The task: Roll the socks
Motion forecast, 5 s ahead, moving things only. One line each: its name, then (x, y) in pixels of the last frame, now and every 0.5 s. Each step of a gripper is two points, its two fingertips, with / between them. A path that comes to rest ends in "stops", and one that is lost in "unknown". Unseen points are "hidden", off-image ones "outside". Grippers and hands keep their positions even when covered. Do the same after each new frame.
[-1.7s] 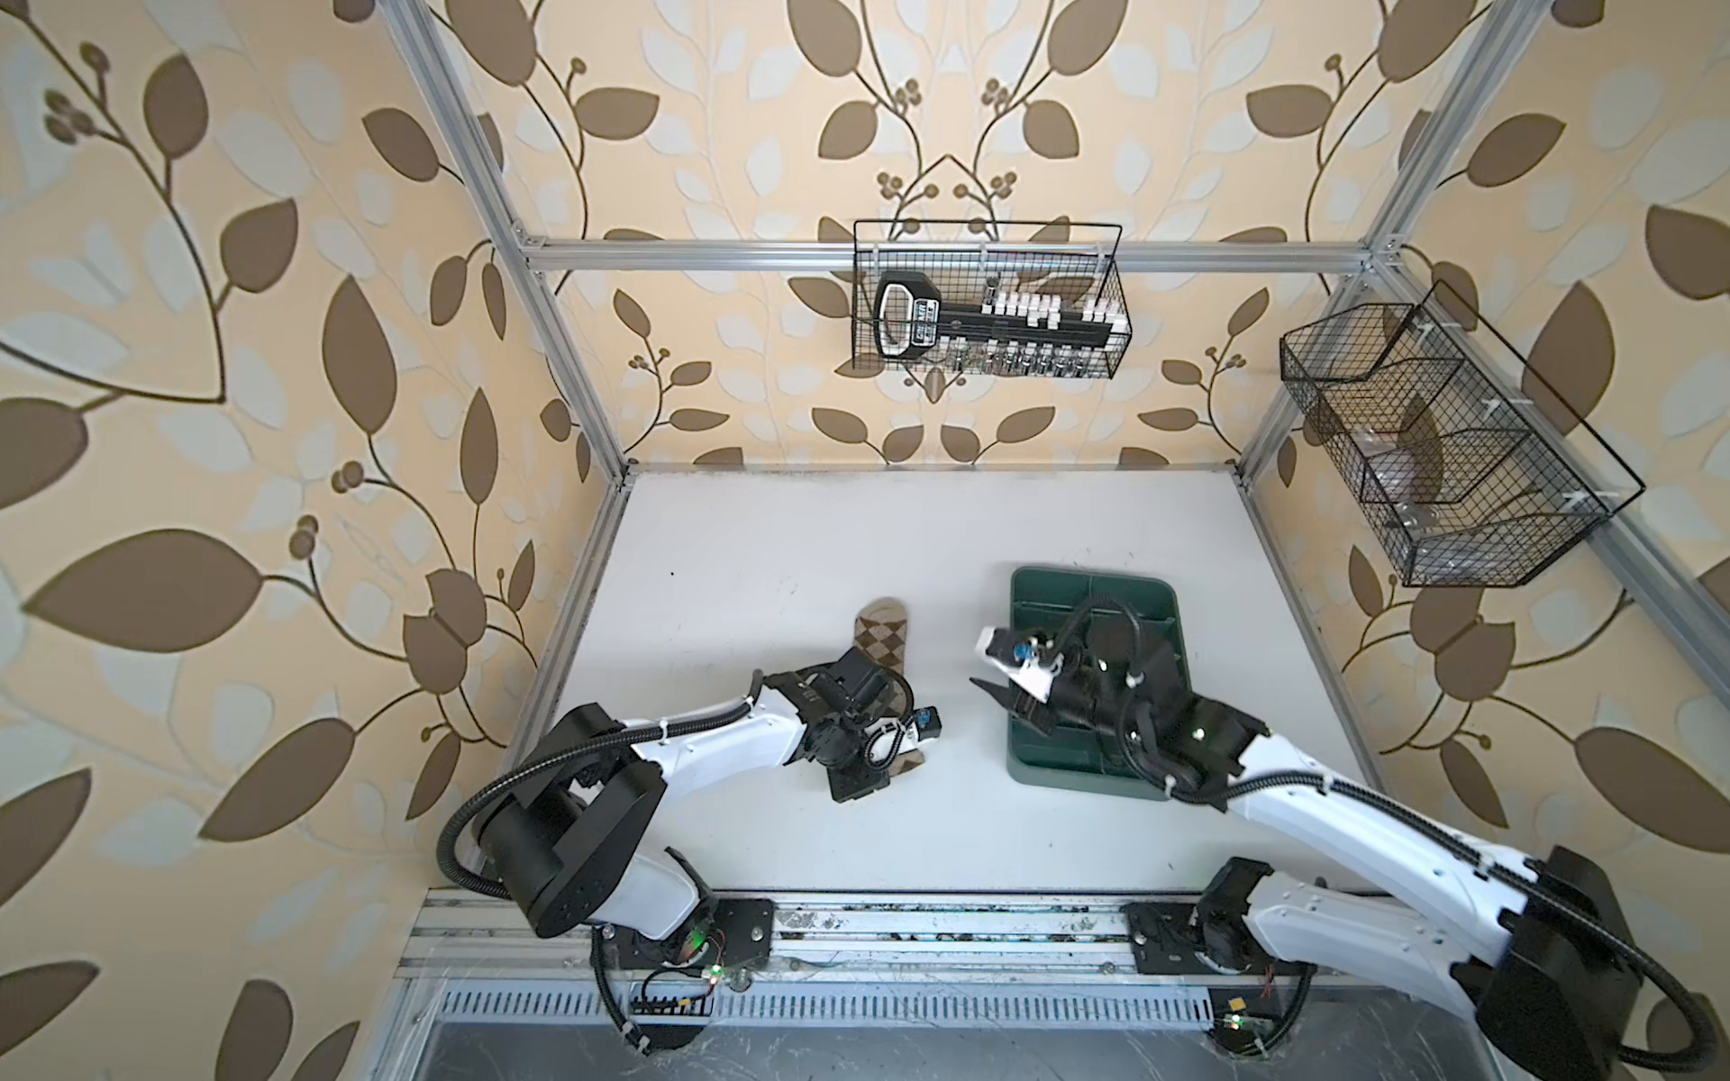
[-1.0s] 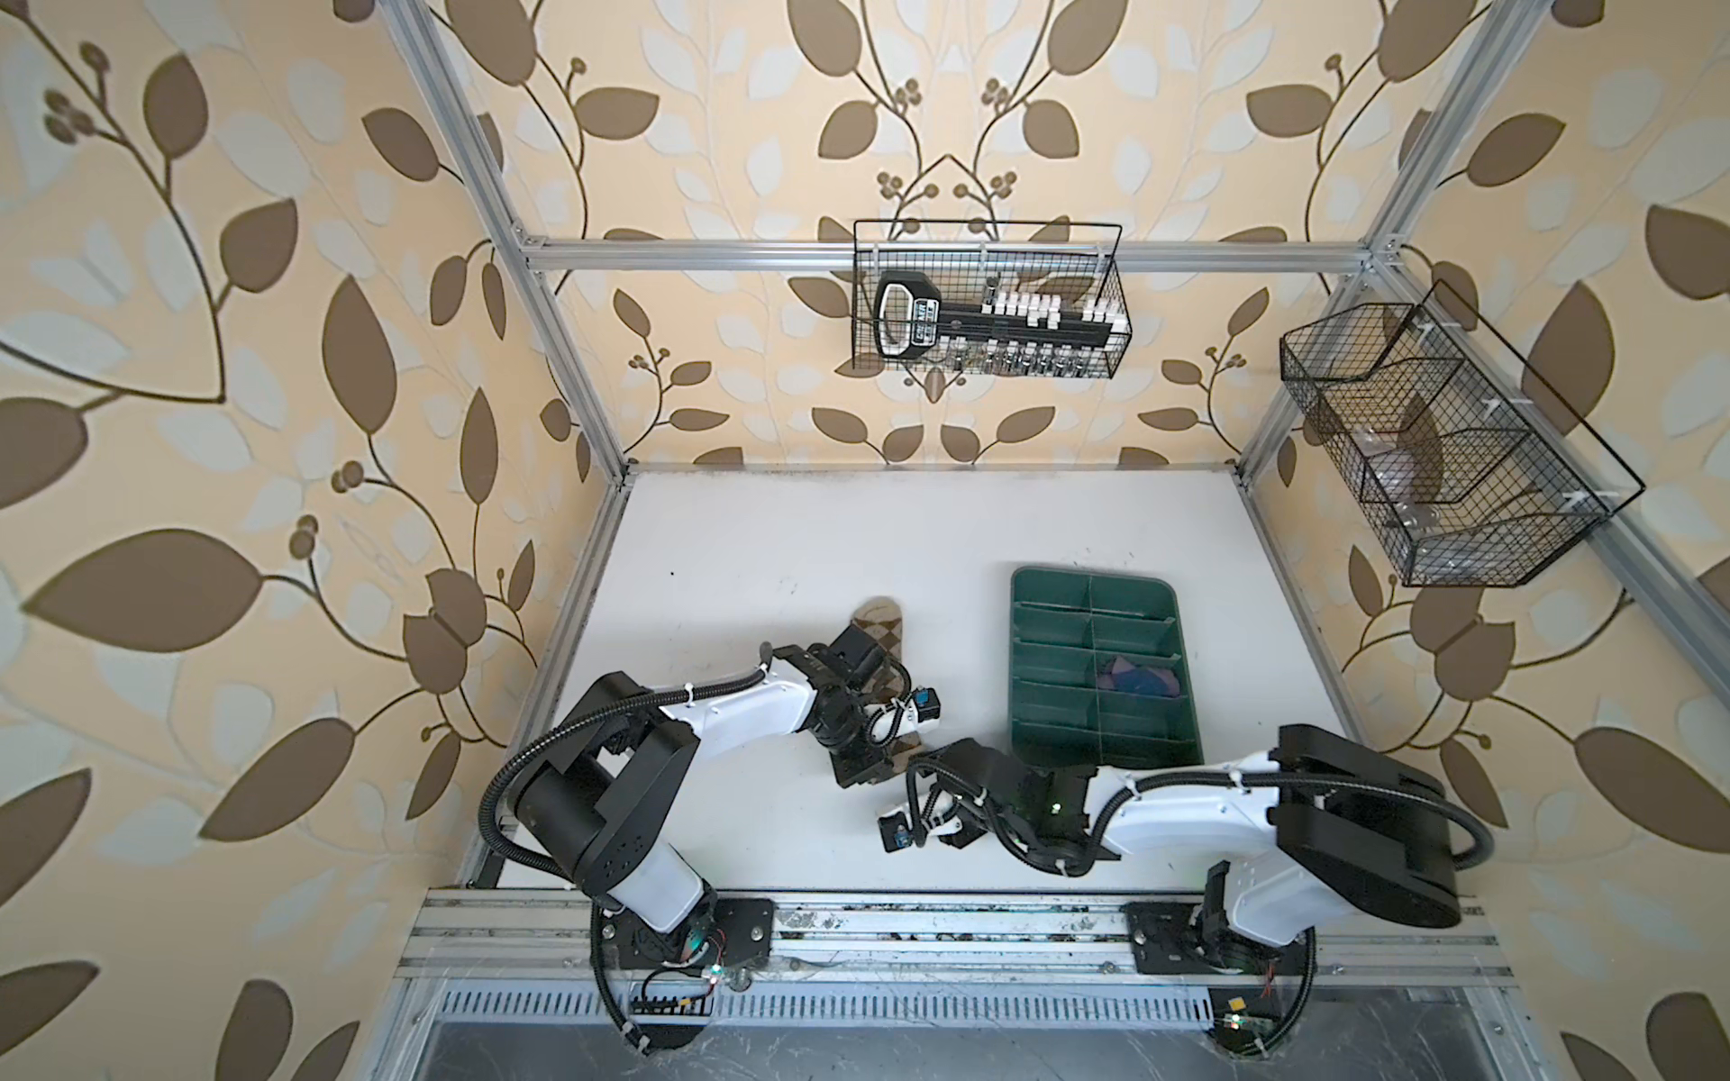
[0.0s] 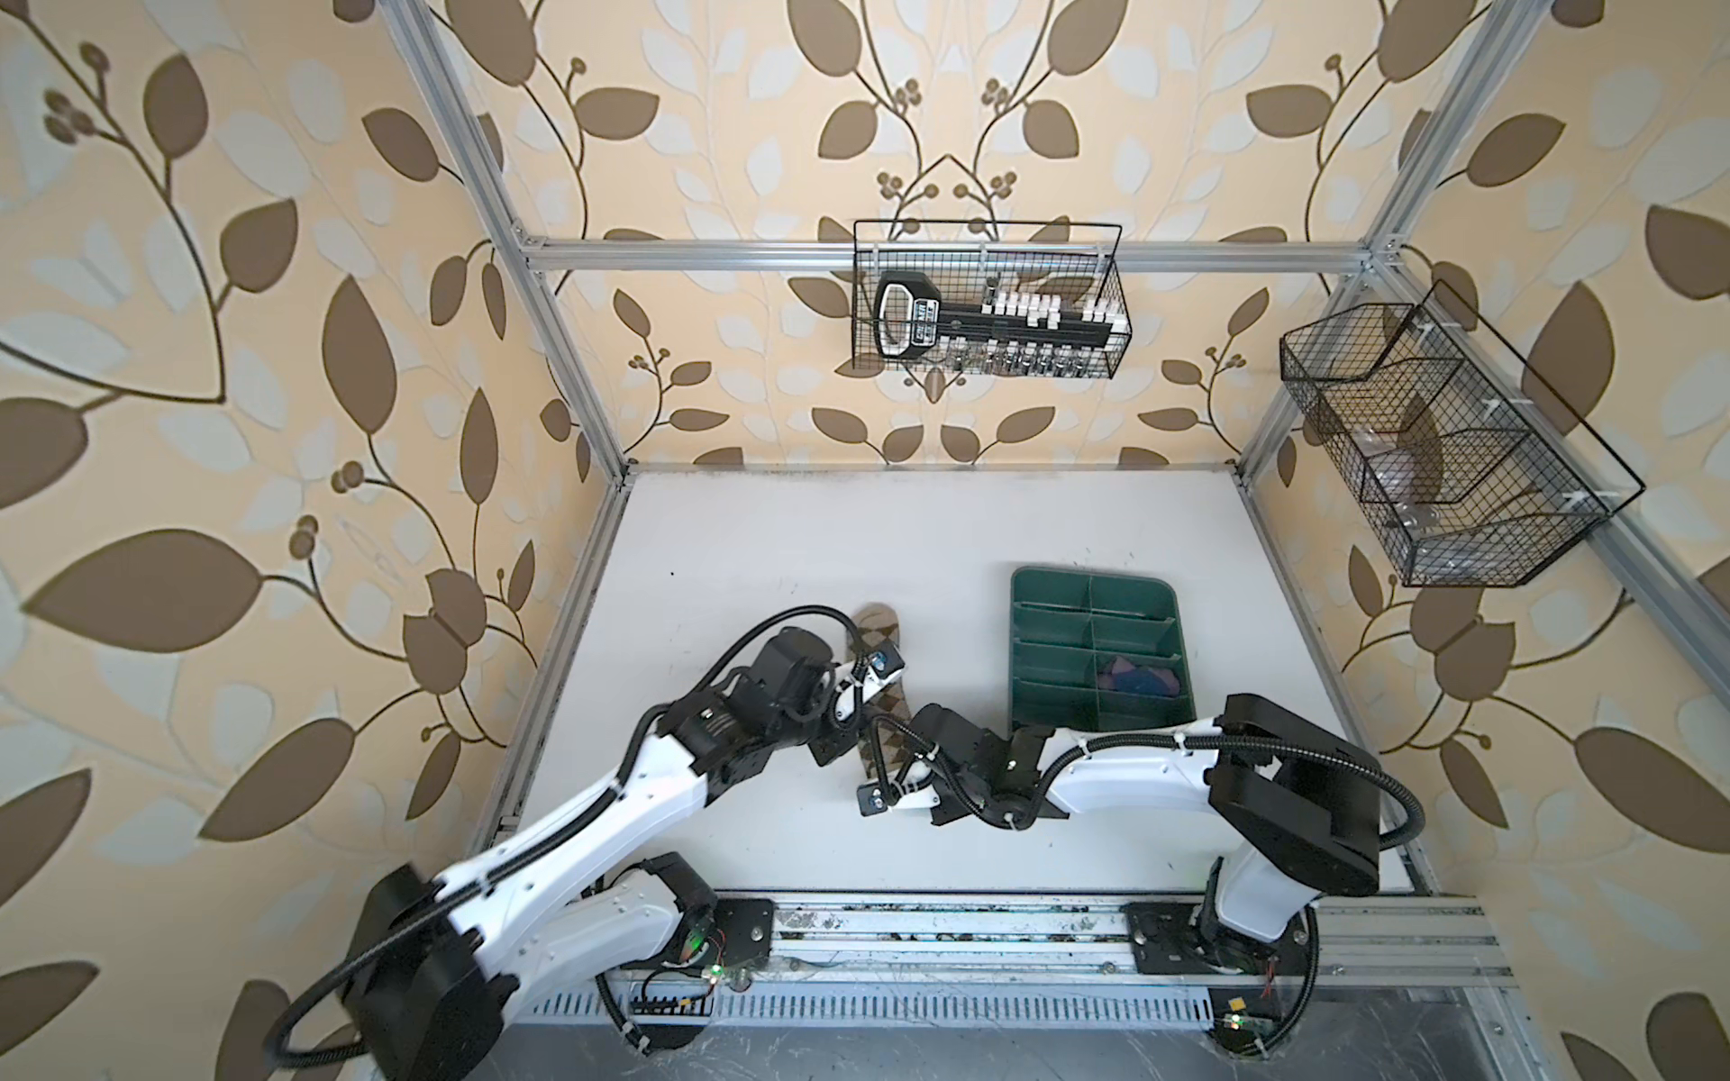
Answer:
robot's left gripper: (860, 687)/(874, 713) (789, 654)/(831, 708) (872, 752)/(877, 806) (893, 776)/(894, 778) (892, 771)/(893, 775) (898, 765)/(899, 768) (898, 765)/(899, 768) (887, 748)/(896, 768) (821, 668)/(850, 711) (861, 729)/(868, 793) (896, 765)/(898, 808)
robot's right gripper: (911, 773)/(910, 771) (921, 781)/(920, 779) (916, 778)/(916, 776) (918, 773)/(918, 772) (1011, 647)/(1022, 630) (944, 791)/(946, 755) (914, 769)/(912, 736) (916, 761)/(916, 758) (930, 784)/(929, 781) (912, 779)/(912, 777) (913, 780)/(912, 778)

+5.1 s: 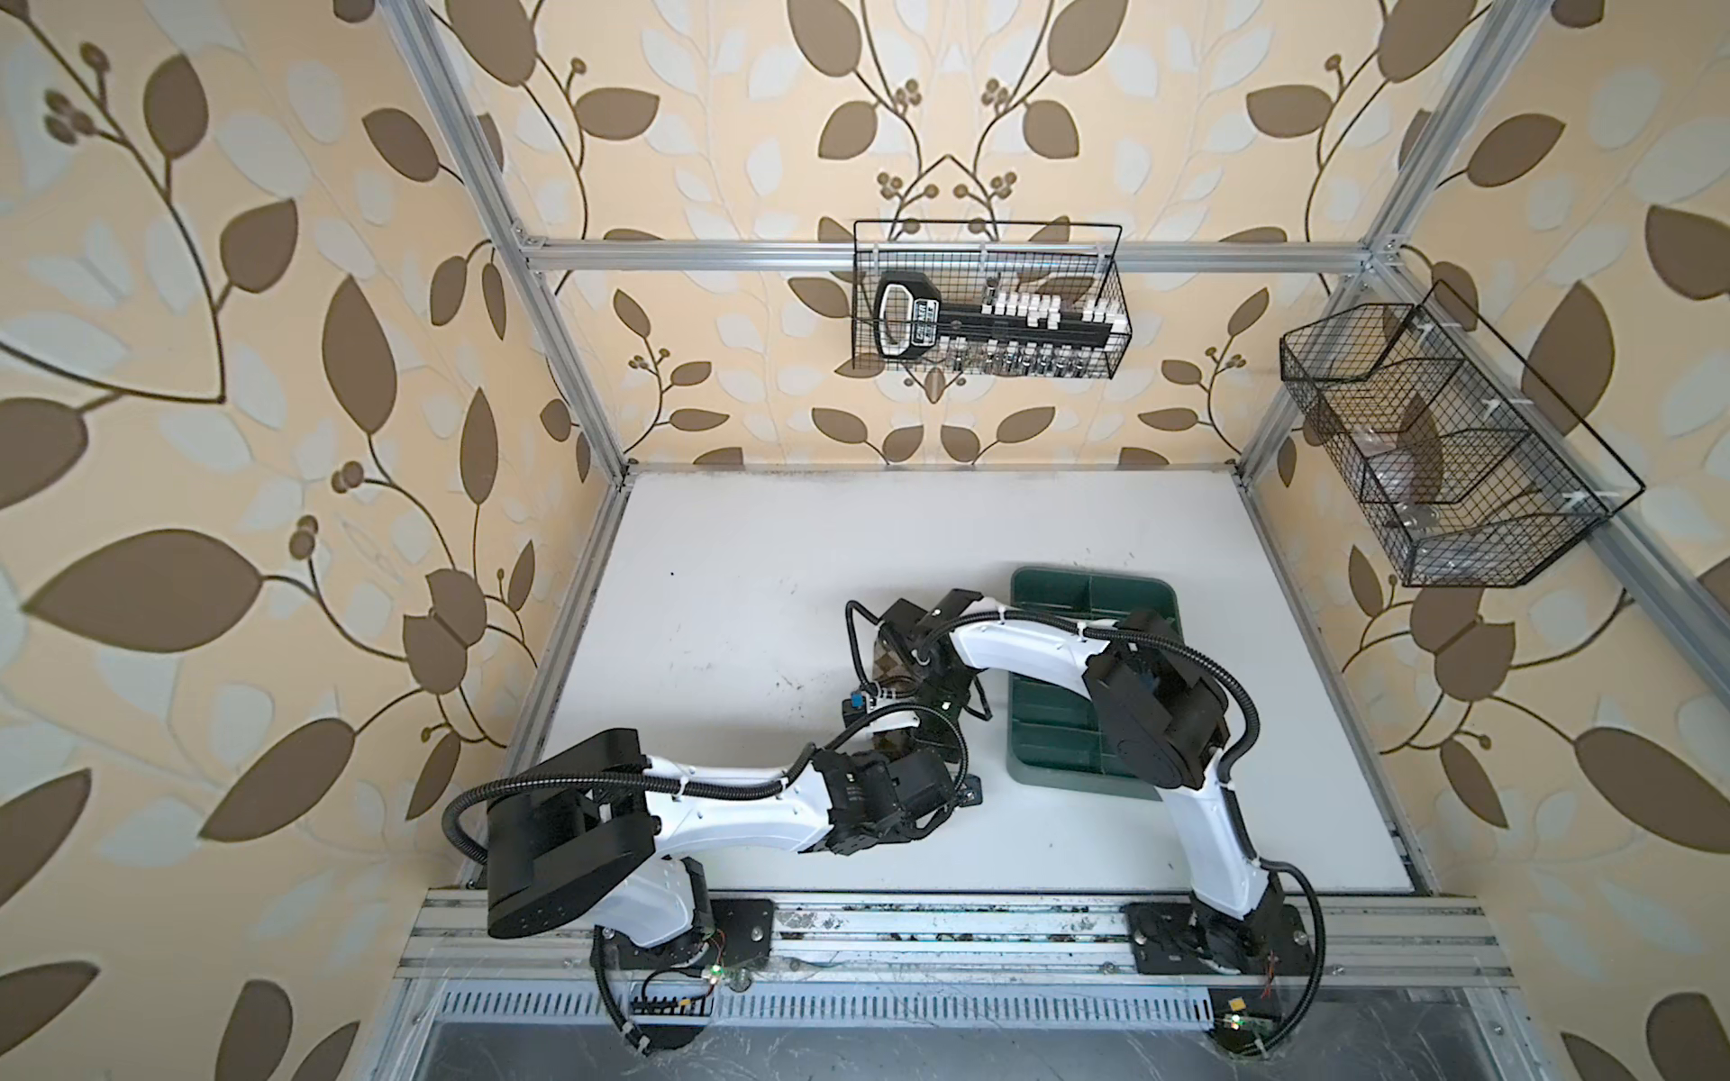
robot's left gripper: (894, 761)/(897, 799) (907, 799)/(907, 805) (895, 786)/(896, 791) (900, 790)/(901, 794) (900, 791)/(902, 795) (870, 726)/(887, 766) (780, 661)/(816, 714) (851, 775)/(850, 831) (881, 779)/(881, 786) (874, 778)/(875, 785) (891, 779)/(893, 786)
robot's right gripper: (913, 780)/(913, 778) (943, 764)/(944, 748) (1009, 700)/(1021, 676) (964, 829)/(957, 800) (935, 780)/(933, 770) (930, 792)/(928, 787) (918, 803)/(917, 798) (906, 789)/(905, 786) (912, 785)/(911, 781) (998, 662)/(1008, 642) (969, 823)/(964, 786)

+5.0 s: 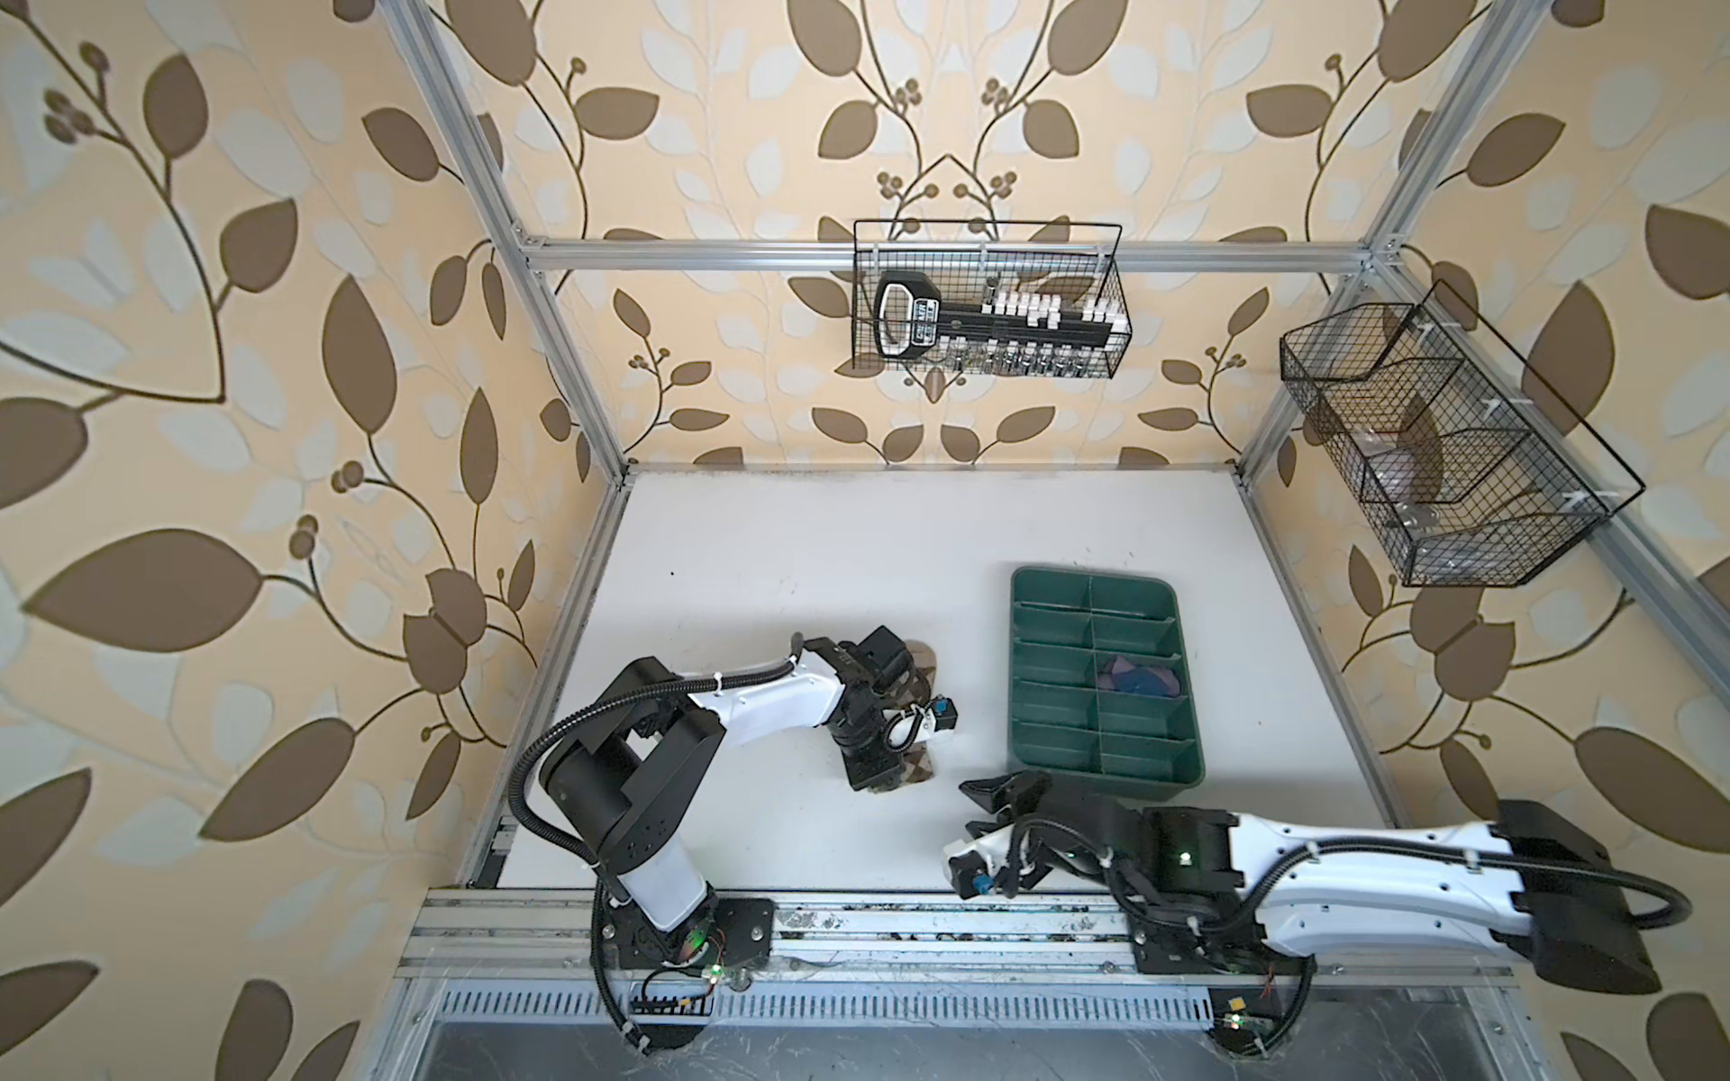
robot's left gripper: (891, 779)/(893, 786) (893, 783)/(895, 789) (890, 774)/(895, 788) (854, 682)/(876, 728) (841, 709)/(861, 766) (898, 779)/(905, 830) (916, 800)/(916, 801) (918, 795)/(918, 797) stops
robot's right gripper: (969, 823)/(964, 786) (921, 787)/(916, 756) (915, 770)/(914, 767) (934, 789)/(934, 785) (922, 784)/(922, 781) (929, 785)/(929, 782) (938, 780)/(937, 774) (952, 750)/(951, 736) (1043, 628)/(1062, 599) (967, 799)/(961, 765) (943, 762)/(941, 750)

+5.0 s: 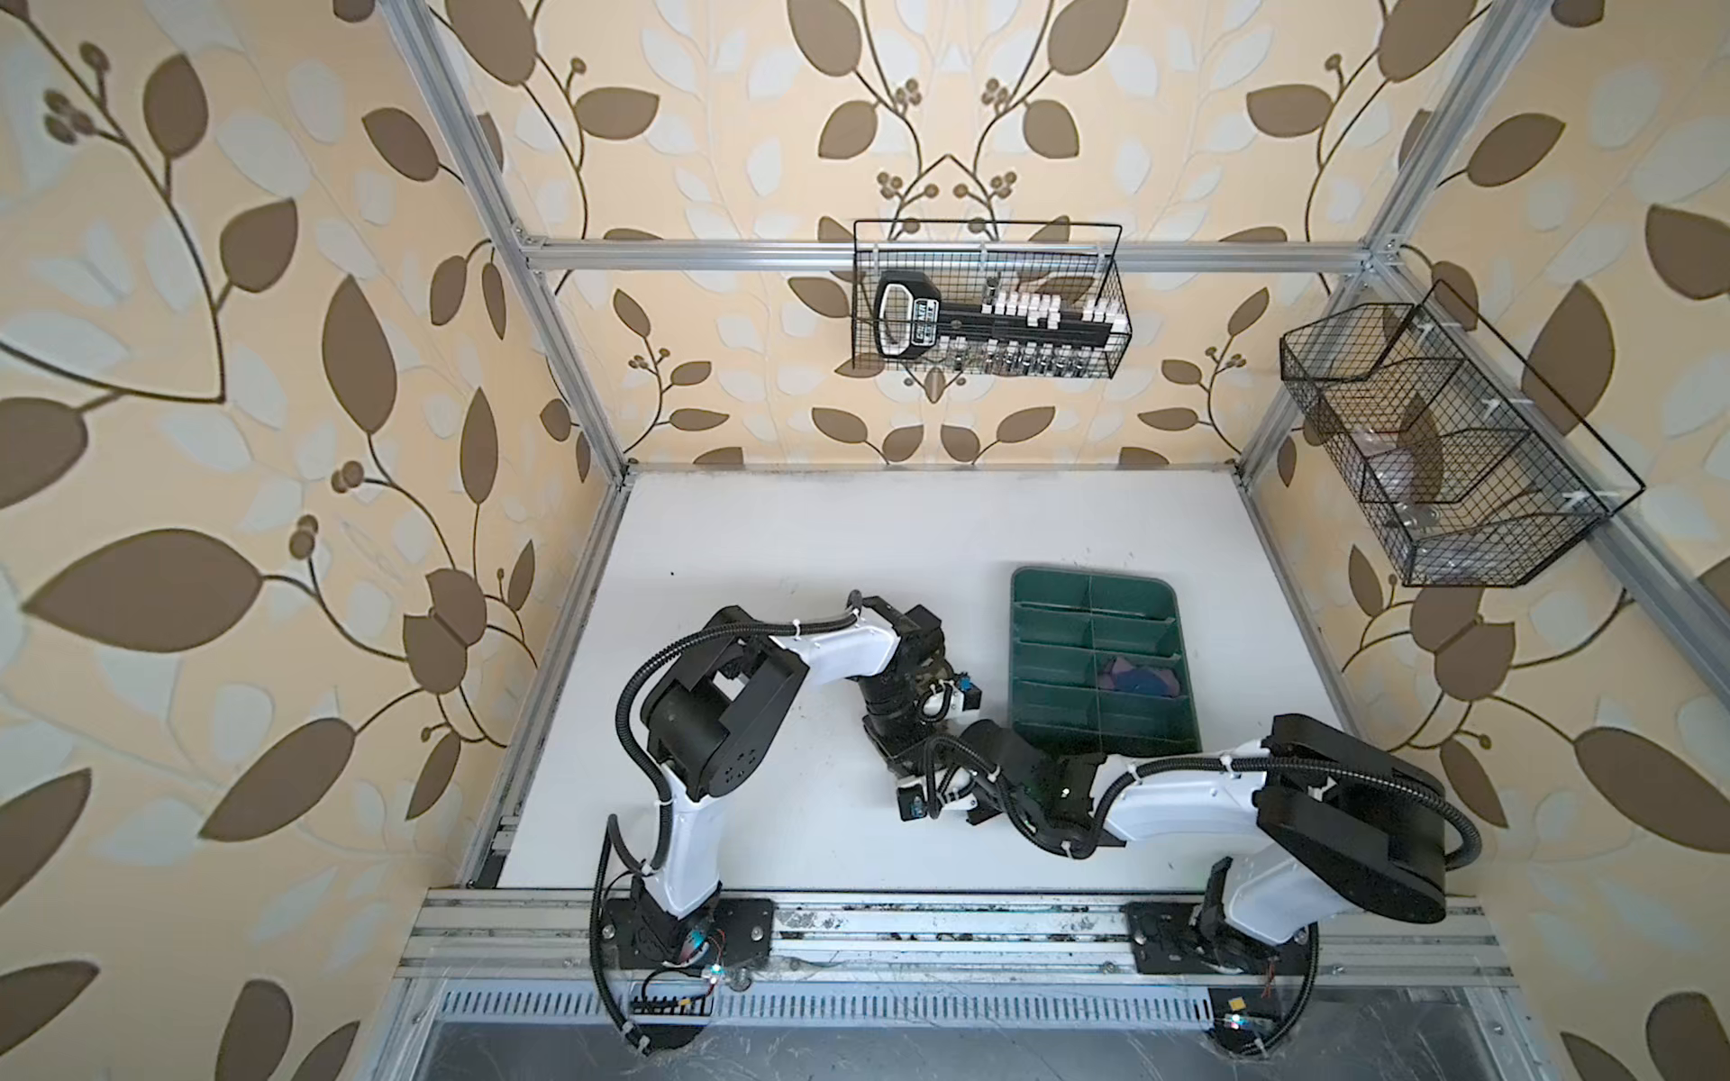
robot's left gripper: (920, 784)/(921, 785) (884, 719)/(900, 744) (783, 667)/(839, 723) (884, 733)/(892, 803) (937, 762)/(933, 814) (928, 760)/(929, 763) (918, 789)/(919, 792) (924, 772)/(925, 774) (918, 757)/(919, 758) stops
robot's right gripper: (943, 762)/(941, 750) (943, 780)/(943, 778) (951, 797)/(950, 794) (956, 777)/(956, 775) (959, 773)/(958, 772) (955, 751)/(954, 745) (1001, 640)/(1005, 626) (1061, 553)/(1066, 550) (976, 777)/(975, 742) (947, 770)/(941, 732) (930, 740)/(929, 737)

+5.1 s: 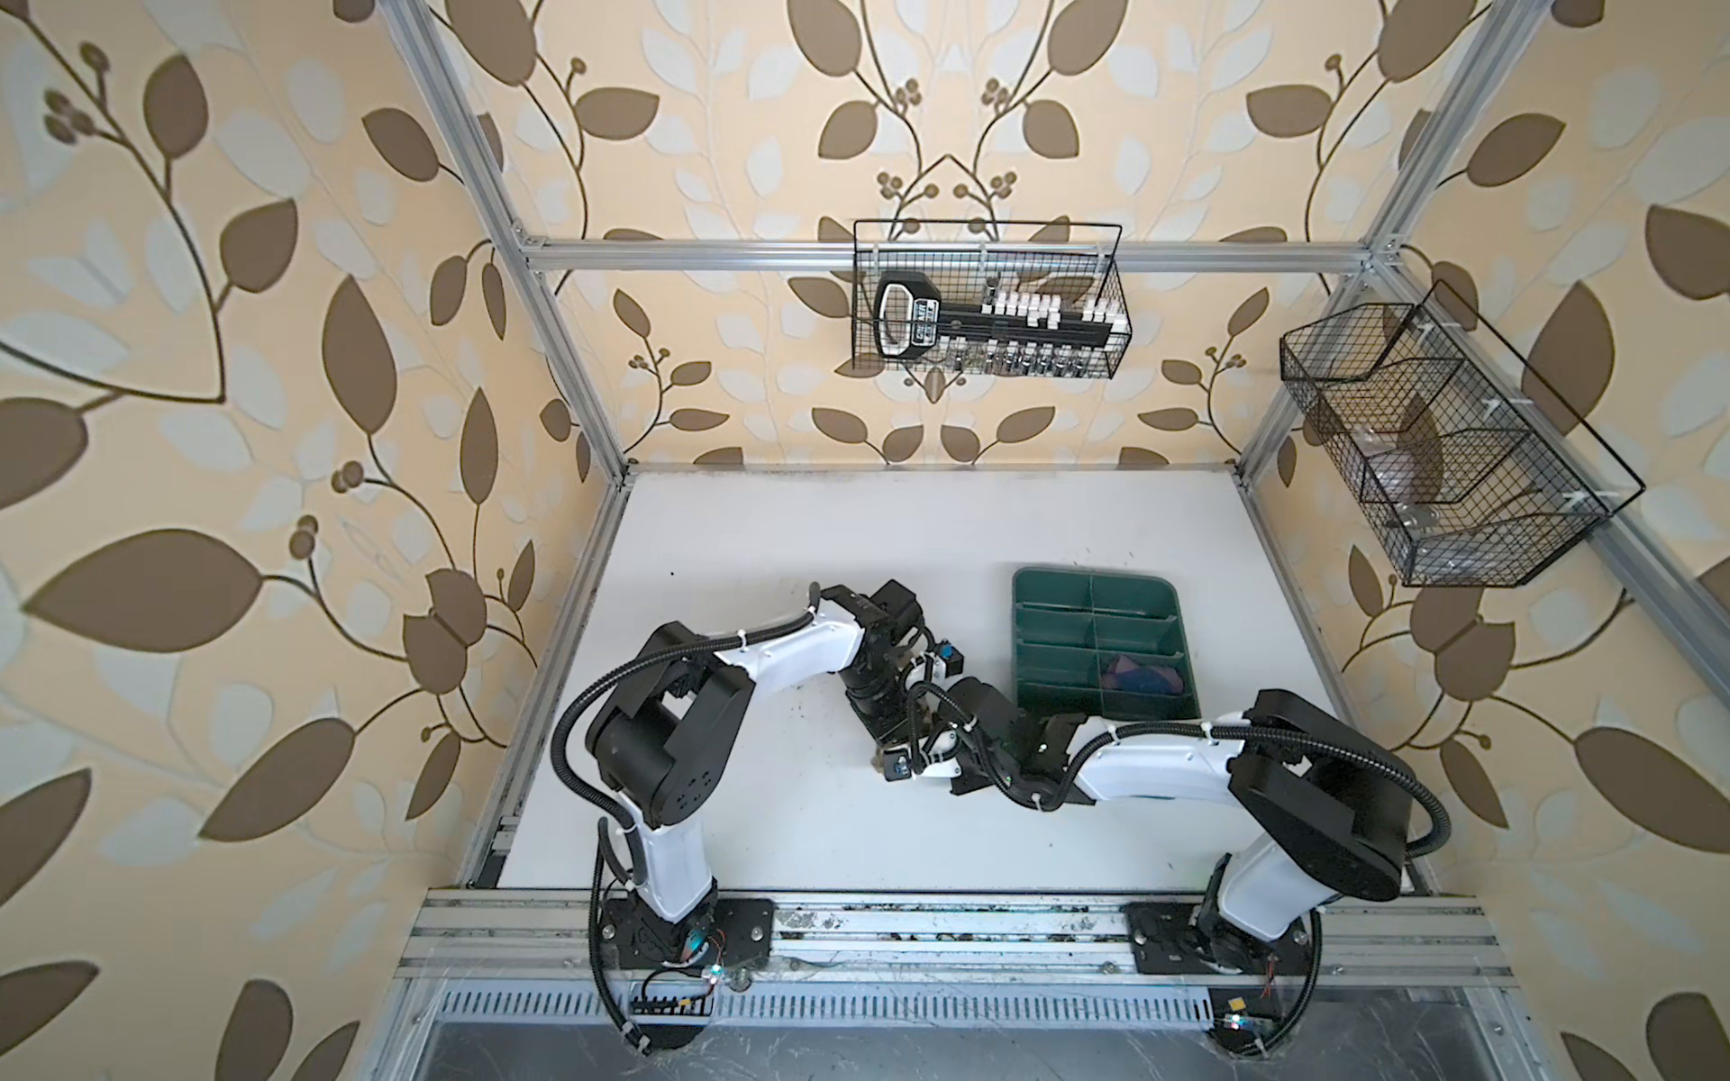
robot's left gripper: (906, 742)/(914, 753) (815, 659)/(842, 679) (802, 665)/(835, 704) (896, 759)/(897, 820) (906, 762)/(907, 789) (916, 766)/(917, 776) (916, 768)/(919, 777) (918, 776)/(922, 783) (918, 778)/(922, 784) (902, 766)/(914, 787) (858, 701)/(892, 766)
robot's right gripper: (929, 741)/(928, 738) (935, 749)/(935, 746) (926, 755)/(926, 753) (929, 777)/(929, 775) (928, 779)/(928, 777) (954, 718)/(959, 673) (1054, 550)/(1105, 524) (986, 781)/(988, 731) (943, 791)/(938, 758) (928, 772)/(927, 768) (940, 777)/(939, 774)

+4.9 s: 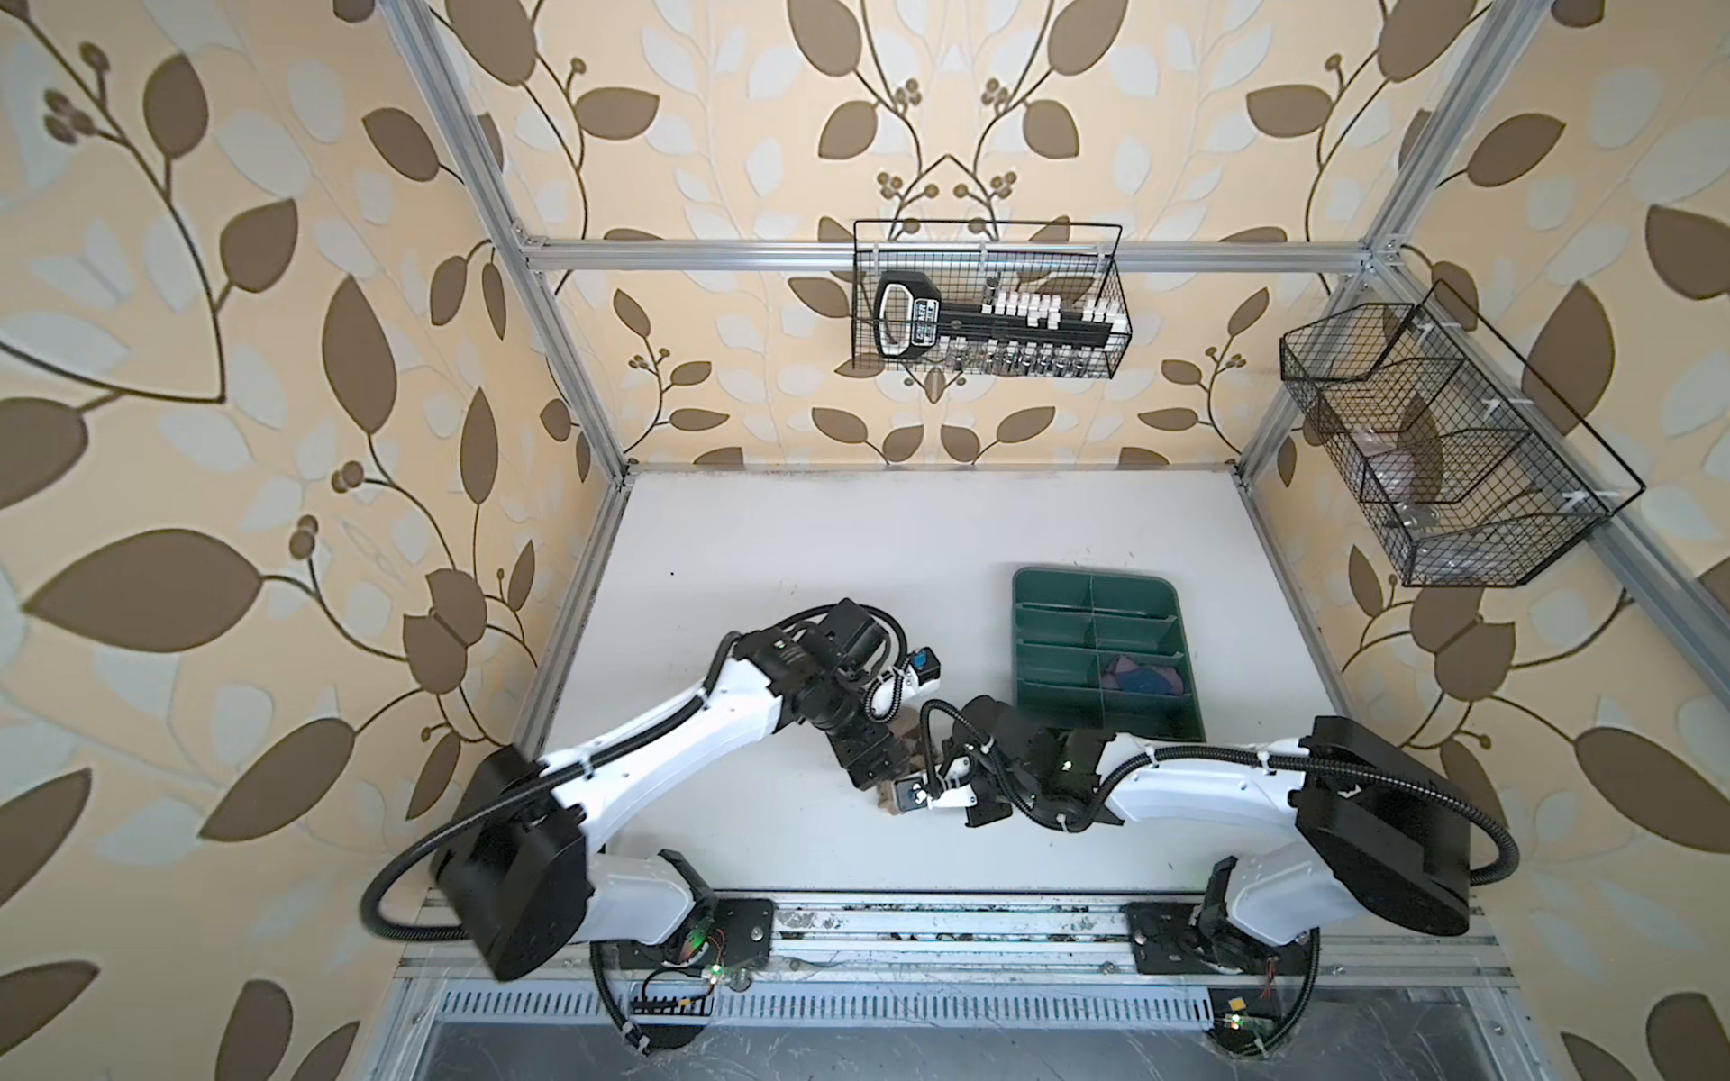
brown argyle socks: (908, 765) (914, 770) (912, 759) (914, 749) (918, 757) (924, 767) hidden (943, 776) (936, 776) (926, 776) (919, 776)
robot's left gripper: (873, 712)/(904, 773) (765, 662)/(826, 716) (846, 715)/(865, 785) (893, 729)/(898, 794) (893, 738)/(898, 807) (914, 767)/(914, 824) (927, 784)/(927, 793) stops
robot's right gripper: (935, 778)/(935, 775) (931, 768)/(930, 765) (924, 772)/(924, 770) (926, 771)/(926, 769) (935, 781)/(935, 779) (938, 791)/(938, 789) (951, 784)/(951, 781) (996, 659)/(1005, 641) (998, 794)/(995, 762) (966, 800)/(959, 770) (943, 772)/(942, 769)

